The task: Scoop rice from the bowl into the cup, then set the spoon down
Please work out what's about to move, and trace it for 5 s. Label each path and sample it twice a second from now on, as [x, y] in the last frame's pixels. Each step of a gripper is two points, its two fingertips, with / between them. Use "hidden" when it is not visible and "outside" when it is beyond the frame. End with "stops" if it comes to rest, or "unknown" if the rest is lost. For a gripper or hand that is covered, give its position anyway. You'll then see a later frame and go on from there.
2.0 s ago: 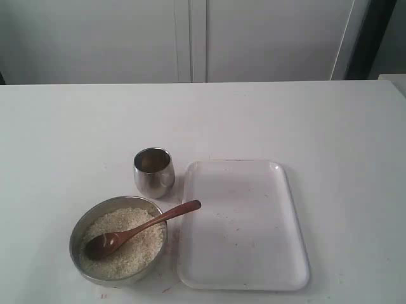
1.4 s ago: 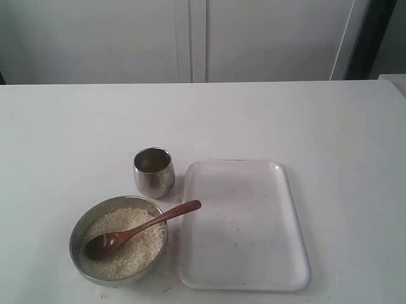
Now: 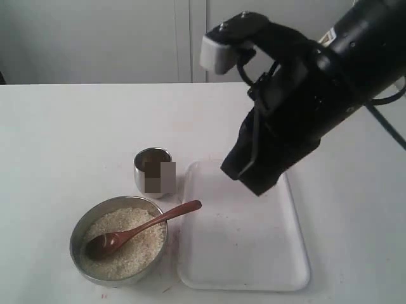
brown wooden spoon: [141, 229] [141, 229] [141, 229] [141, 229] [141, 229] [141, 229] [141, 229] [141, 229] [142, 231] [144, 236] [144, 236]
robot's right gripper: [227, 174]/[227, 174] [189, 206]/[189, 206] [187, 212]/[184, 188] [189, 228]/[180, 193] [207, 228]/[201, 195] [197, 217]/[191, 187] [197, 227]/[190, 198] [187, 231]/[182, 201] [183, 242]/[179, 211] [178, 243]/[175, 220] [178, 243]/[177, 229]

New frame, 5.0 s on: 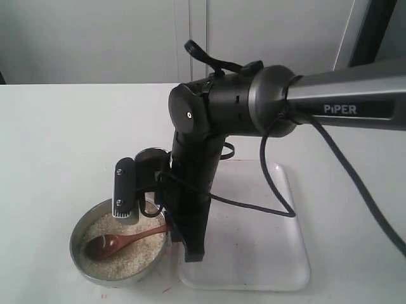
brown wooden spoon: [144, 236] [148, 203] hidden hidden [165, 205] hidden hidden [150, 242] [158, 221] [177, 194] [195, 167]
robot's right gripper: [178, 243]/[177, 229] [186, 215]/[186, 205] [186, 218]/[188, 203] [222, 211]/[221, 197] [198, 204]/[196, 192] [199, 211]/[196, 199] [195, 232]/[193, 220] [191, 247]/[191, 233] [175, 240]/[179, 226] [205, 264]/[210, 250] [215, 211]/[223, 200]

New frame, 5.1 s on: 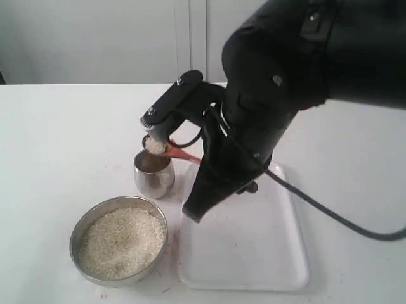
brown wooden spoon: [199, 162] [192, 150] [197, 152] [200, 150] [200, 149] [199, 147] [199, 145] [199, 143] [199, 141] hidden hidden
robot's right gripper: [222, 189]/[230, 179] [213, 175]/[219, 166] [219, 166]/[223, 157] [223, 163]/[227, 153] [222, 157]/[224, 147] [227, 149]/[228, 138] [227, 148]/[227, 137] [228, 145]/[228, 134] [223, 136]/[222, 125] [228, 116]/[226, 105] [229, 117]/[229, 106]

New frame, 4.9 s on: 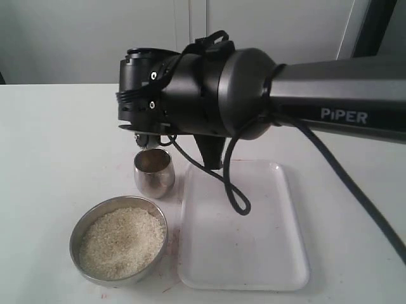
brown wooden spoon: hidden [215, 112] [286, 170] [262, 202] [243, 201] [232, 207] [239, 206] [236, 203] [230, 207] [230, 214] [231, 217]
robot's right gripper: [230, 115]/[229, 104] [225, 124]/[234, 115] [308, 213]/[323, 208] [257, 225]/[271, 222] [232, 194]/[244, 193] [222, 238]/[234, 236] [234, 247]/[245, 247] [230, 239]/[241, 239] [225, 244]/[236, 244] [226, 249]/[237, 250] [224, 246]/[244, 247]

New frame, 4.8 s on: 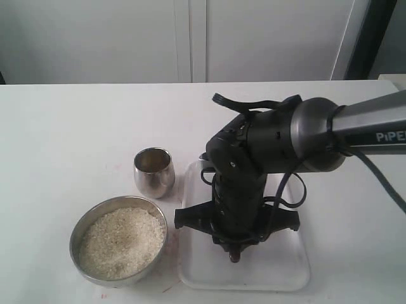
brown wooden spoon: [231, 213] [232, 224] stops
robot's right gripper: [228, 247]/[239, 247] [222, 246]/[246, 247] [226, 225]/[249, 222] [273, 235]/[287, 231] [295, 274]/[295, 274] [305, 282]/[305, 282] [264, 181]/[264, 181] [308, 135]/[308, 135] [405, 151]/[405, 151] outside outside

